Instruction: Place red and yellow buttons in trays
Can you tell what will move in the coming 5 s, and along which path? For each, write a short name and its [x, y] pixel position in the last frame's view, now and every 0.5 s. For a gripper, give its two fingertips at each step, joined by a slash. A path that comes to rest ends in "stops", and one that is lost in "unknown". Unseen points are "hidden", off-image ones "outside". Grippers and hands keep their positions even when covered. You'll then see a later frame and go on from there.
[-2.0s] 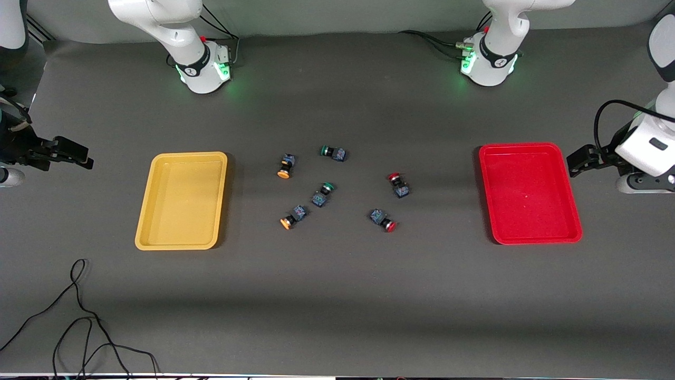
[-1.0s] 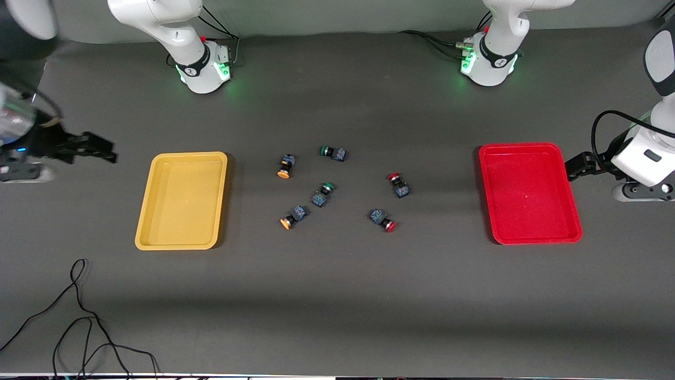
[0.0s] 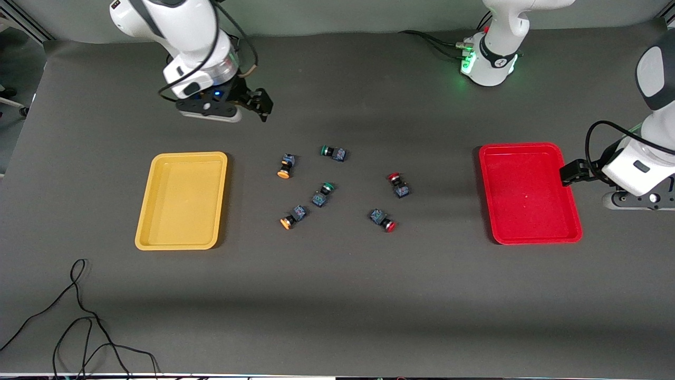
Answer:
yellow-capped push button: [286, 166] [286, 166] [286, 166] [286, 166] [282, 165] [268, 162] [254, 158] [230, 164] [182, 186] [161, 201] [168, 206]
robot's left gripper: [565, 182]/[609, 182] [562, 184]/[605, 184] [542, 188]/[583, 190] [541, 188]/[582, 191] [531, 189]/[571, 192] [440, 184]/[476, 183] [383, 196]/[412, 190] [383, 190]/[409, 184] [393, 188]/[411, 183] [406, 186]/[417, 182] [491, 168]/[506, 166]
robot's right gripper: [229, 115]/[263, 120] [249, 134]/[280, 139] [268, 165]/[294, 171] [272, 166]/[298, 172] [275, 168]/[295, 172] [281, 170]/[289, 172] [271, 160]/[280, 162] [210, 164]/[221, 164] [150, 192]/[160, 191] [160, 207]/[169, 205] [154, 211]/[177, 206]

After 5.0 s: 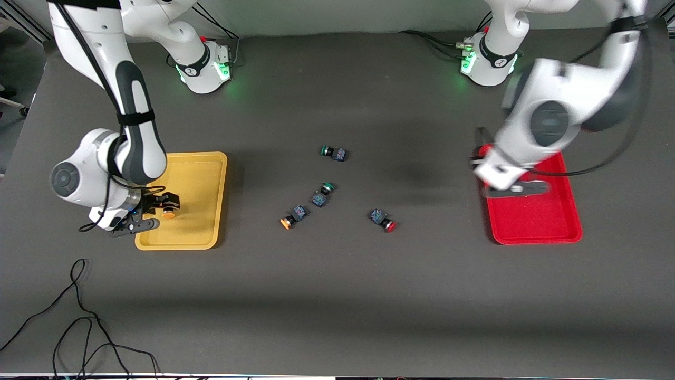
yellow-capped push button: [293, 217] [293, 217] [293, 217] [293, 217] [293, 217] [292, 217] [285, 217] [213, 206] [177, 202] [186, 202] [193, 202]
red-capped push button: [382, 220] [382, 220] [382, 220] [382, 220] [382, 220] [382, 220] hidden hidden hidden hidden [519, 197]
robot's left gripper: [485, 168]/[501, 166] [518, 174]/[531, 174] [499, 175]/[511, 175] [506, 179]/[536, 180] [454, 202]/[488, 196] [381, 222]/[407, 207] [371, 228]/[394, 213] [371, 222]/[386, 212] [384, 217]/[395, 210] [467, 194]/[481, 190] [525, 191]/[538, 191]
robot's right gripper: [155, 211]/[177, 206] [194, 203]/[224, 205] [269, 193]/[292, 207] [281, 207]/[302, 223] [281, 213]/[301, 229] [287, 217]/[299, 226] [281, 218]/[288, 223] [209, 209]/[220, 210] [169, 205]/[178, 204] [185, 205]/[195, 203] [165, 211]/[192, 207]

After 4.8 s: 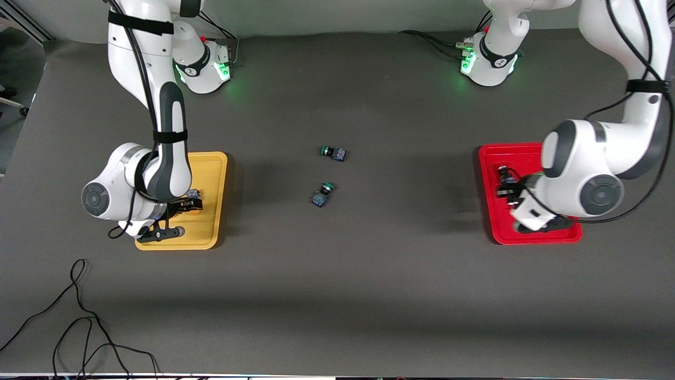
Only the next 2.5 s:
red-capped push button: [513, 195] [526, 199] [539, 203] stops
robot's left gripper: [503, 189]/[517, 187] [538, 194]/[550, 194] [533, 196]/[548, 197] [542, 191]/[574, 193] [549, 161]/[591, 159] [561, 128]/[605, 125]
robot's right gripper: [181, 210]/[200, 207] [143, 205]/[173, 201] [117, 197]/[153, 192] [92, 180]/[129, 177] [53, 161]/[90, 159] [50, 158]/[89, 157]

